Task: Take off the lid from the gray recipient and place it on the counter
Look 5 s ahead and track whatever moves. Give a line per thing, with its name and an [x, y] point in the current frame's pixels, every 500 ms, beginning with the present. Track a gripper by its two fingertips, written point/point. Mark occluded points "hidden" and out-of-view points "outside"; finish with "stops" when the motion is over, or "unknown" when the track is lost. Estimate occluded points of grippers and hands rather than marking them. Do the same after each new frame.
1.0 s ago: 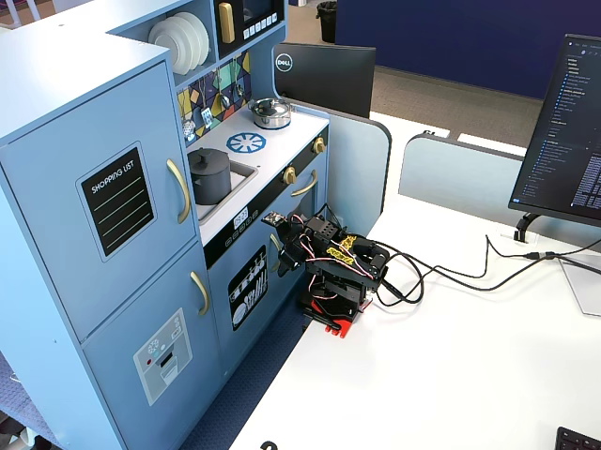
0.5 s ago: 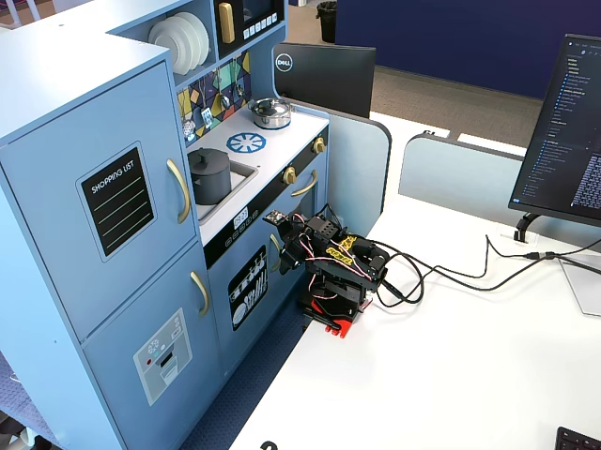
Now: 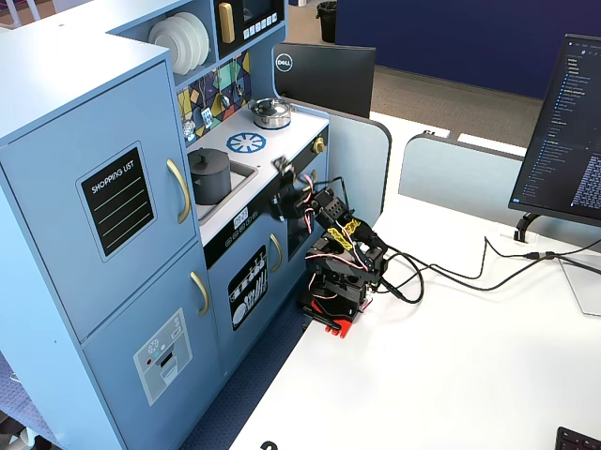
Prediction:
gray pot lid: [208, 161] [208, 161] [208, 161] [208, 161] [208, 161] [208, 160] [229, 145] [251, 130] [266, 135] [265, 147] [262, 153]
black robot gripper: [273, 218]/[272, 212] [227, 172]/[237, 163] [209, 163]/[219, 153] [201, 163]/[209, 152] [197, 161]/[204, 154] [194, 159]/[198, 155] [220, 143]/[223, 139] [245, 127]/[249, 124] [260, 132]/[265, 129] [259, 144]/[263, 141] [253, 150]/[262, 146]

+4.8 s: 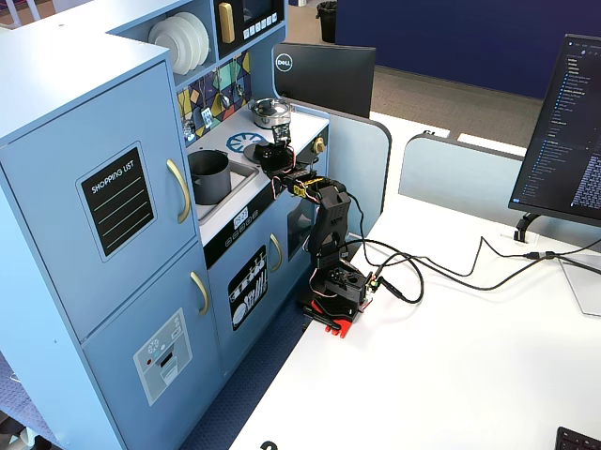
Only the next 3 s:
black robot gripper: [256, 150]/[261, 147] [247, 151]/[262, 145] [242, 146]/[265, 140] [254, 169]/[270, 164] [274, 228]/[275, 223] [280, 258]/[281, 254] [283, 276]/[285, 273]

